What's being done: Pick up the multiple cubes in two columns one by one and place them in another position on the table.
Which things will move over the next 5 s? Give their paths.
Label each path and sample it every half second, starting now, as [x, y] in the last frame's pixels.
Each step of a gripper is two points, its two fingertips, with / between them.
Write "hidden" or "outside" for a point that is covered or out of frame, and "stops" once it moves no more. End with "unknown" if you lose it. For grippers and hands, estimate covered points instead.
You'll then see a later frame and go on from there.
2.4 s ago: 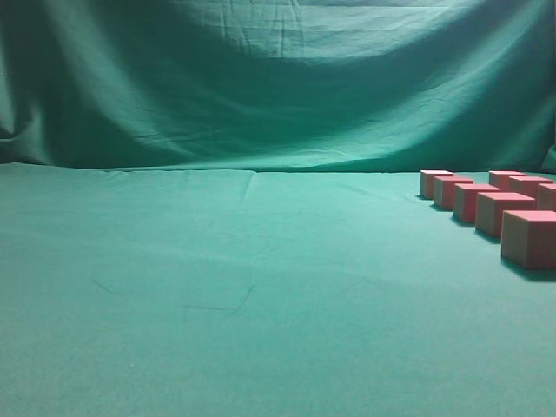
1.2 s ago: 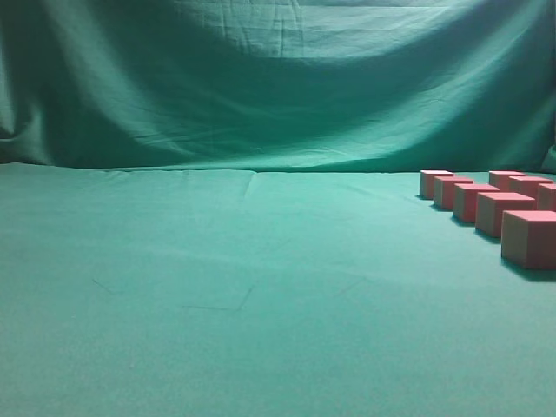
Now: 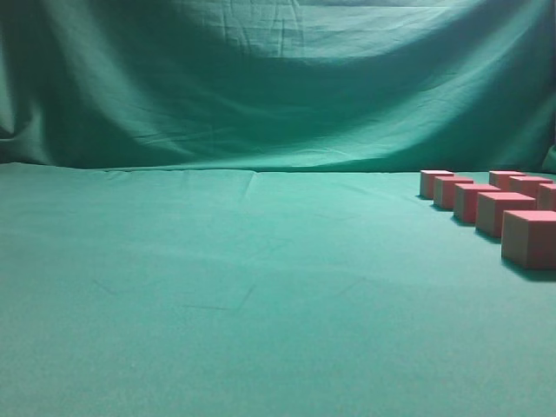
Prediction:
pink cube: [534, 240] [534, 240] [534, 240] [534, 240] [534, 240] [533, 241] [503, 182] [399, 96] [354, 156] [336, 187] [338, 196]
black robot gripper: outside outside outside [539, 158]/[554, 155] [492, 204]/[554, 198] [492, 242]/[551, 232] [467, 184]/[519, 178] [373, 100]/[416, 97] [332, 160]/[368, 157] [316, 191]/[349, 187] [314, 200]/[351, 193]

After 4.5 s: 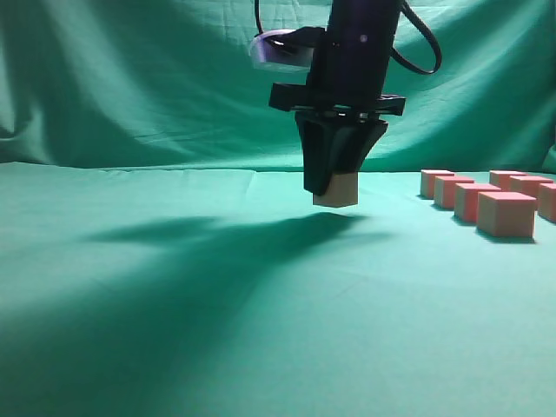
pink cube: [335, 189] [338, 196] [340, 201] stops
pink cube: hidden hidden hidden hidden hidden hidden hidden hidden [530, 77] [399, 69] [304, 101]
black robot gripper: [315, 192]/[348, 189] [314, 200]/[352, 193] [303, 165]/[352, 159] [288, 109]/[349, 108] outside outside outside outside [506, 72]/[554, 71] [379, 67]/[417, 66] [289, 101]/[314, 99]

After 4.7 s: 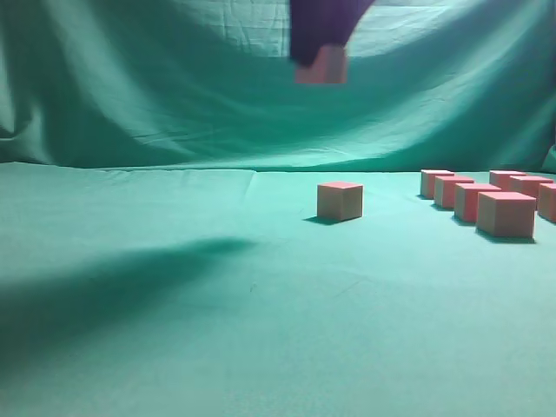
pink cube: [321, 64] [295, 121] [280, 165] [284, 181] [283, 195] [285, 195] [289, 196] stops
black robot gripper: [302, 63]/[334, 63] [282, 122]/[303, 120] [269, 167]/[284, 164] [272, 183]/[288, 179] [271, 197]/[288, 193] [273, 197]/[290, 193] [270, 202]/[295, 195] outside outside outside [479, 136]/[554, 133]

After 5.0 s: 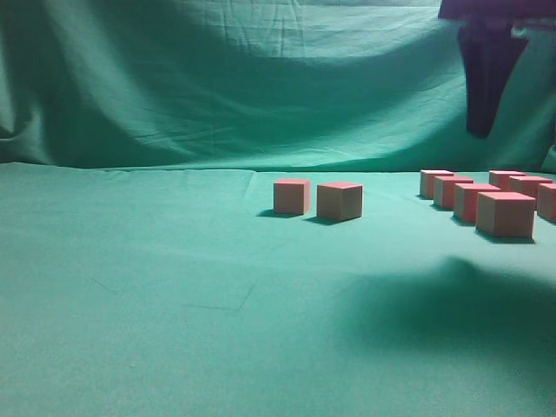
pink cube: [506, 215] [502, 196] [499, 177] [369, 141] [228, 114] [230, 154] [233, 184] [237, 198] stops
black robot gripper: [479, 136]/[554, 133] [475, 156]/[538, 152] [471, 176]/[520, 171] [343, 150]/[389, 147] [204, 122]/[249, 121] [208, 162]/[249, 161] [213, 193]/[253, 191] [212, 206]/[257, 202] [203, 198]/[255, 193] [203, 189]/[251, 181] outside

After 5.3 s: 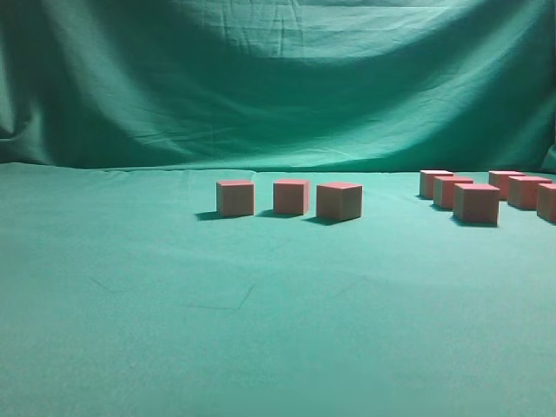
pink cube: hidden hidden hidden hidden hidden hidden [215, 82] [190, 168] [193, 184] [190, 189] [195, 204]
black robot gripper: outside outside outside outside outside outside [187, 84]/[237, 89] [166, 173]/[213, 178] [170, 188]/[214, 193] [167, 191]/[211, 197] [168, 206]/[222, 211]

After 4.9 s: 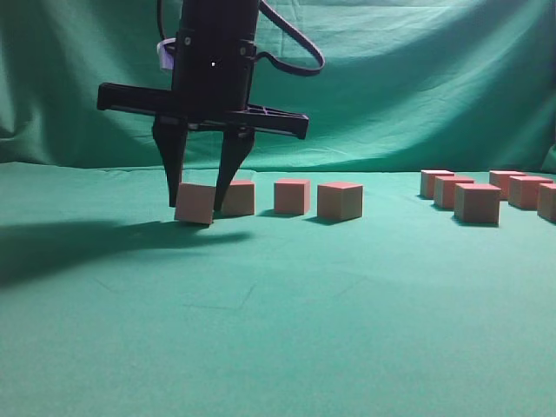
pink cube: [476, 203] [476, 203] [476, 203] [476, 203] [476, 203] [476, 203] [476, 203] [470, 176] [439, 134] [305, 112] [215, 172]
black robot gripper: [173, 206]/[216, 210] [152, 207]/[238, 215] [126, 107]/[224, 122] outside outside outside [440, 192]/[523, 198] [440, 174]/[506, 173] [416, 142]/[463, 134] [281, 121]/[331, 114] [190, 182]/[236, 176]

